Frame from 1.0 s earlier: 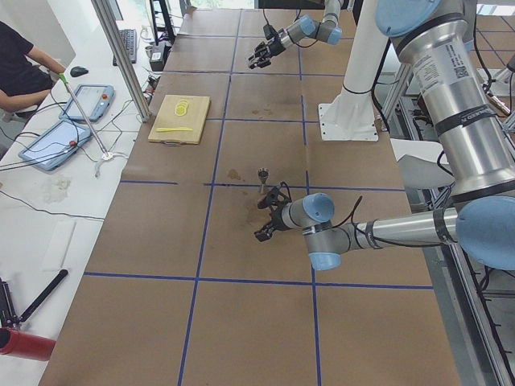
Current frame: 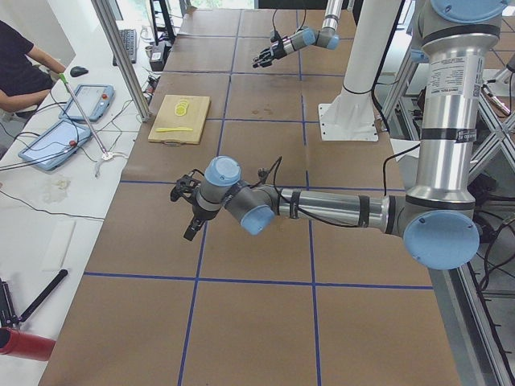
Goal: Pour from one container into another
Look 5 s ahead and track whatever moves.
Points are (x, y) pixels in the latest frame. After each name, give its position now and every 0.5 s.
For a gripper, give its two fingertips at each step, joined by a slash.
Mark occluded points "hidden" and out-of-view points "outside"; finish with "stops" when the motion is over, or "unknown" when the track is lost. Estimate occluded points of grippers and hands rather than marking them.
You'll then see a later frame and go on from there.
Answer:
robot's left gripper: (189, 238)/(203, 217) (185, 233)/(199, 212) (185, 232)/(199, 211) (185, 232)/(199, 211) (185, 231)/(199, 210) (185, 230)/(199, 210) (185, 229)/(199, 209) (185, 229)/(199, 208) (186, 229)/(199, 208) (193, 229)/(206, 208) (196, 228)/(209, 205)
robot's right gripper: (252, 66)/(252, 61) (252, 68)/(252, 63) (255, 69)/(255, 65) (257, 71)/(257, 67) (259, 70)/(259, 65) (259, 71)/(259, 66) (261, 72)/(260, 65) (265, 69)/(264, 61) (276, 59)/(273, 53) (274, 46)/(272, 41) (260, 25)/(258, 19)

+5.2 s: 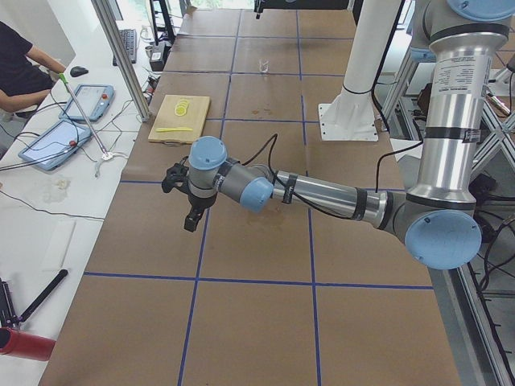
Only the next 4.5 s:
robot's left gripper: (191, 229)/(204, 206) (183, 235)/(196, 209) (200, 245)/(211, 220) (199, 248)/(211, 224) (202, 256)/(213, 231) stops
robot's right gripper: (256, 18)/(254, 12) (251, 5)/(251, 0) (254, 6)/(255, 2) stops

